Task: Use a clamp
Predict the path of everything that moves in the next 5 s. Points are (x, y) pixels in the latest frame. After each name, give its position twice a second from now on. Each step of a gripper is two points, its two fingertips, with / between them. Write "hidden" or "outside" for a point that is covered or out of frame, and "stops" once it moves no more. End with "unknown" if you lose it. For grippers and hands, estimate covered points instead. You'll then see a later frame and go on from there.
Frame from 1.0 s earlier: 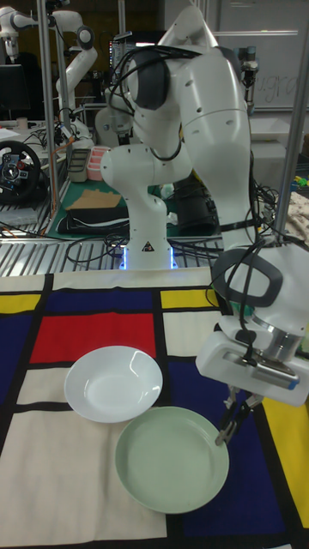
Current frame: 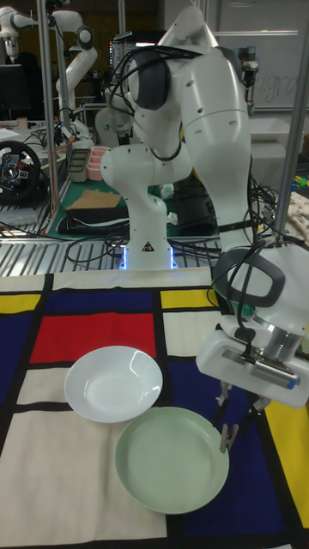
robot gripper: (214, 425)/(241, 436) (215, 417)/(239, 426) (215, 407)/(236, 415) (215, 397)/(233, 403) (216, 387)/(230, 391) (216, 377)/(228, 380) (216, 367)/(225, 368) (217, 357)/(222, 357) (194, 353)/(200, 353) (172, 350)/(177, 350) (148, 346)/(154, 346)

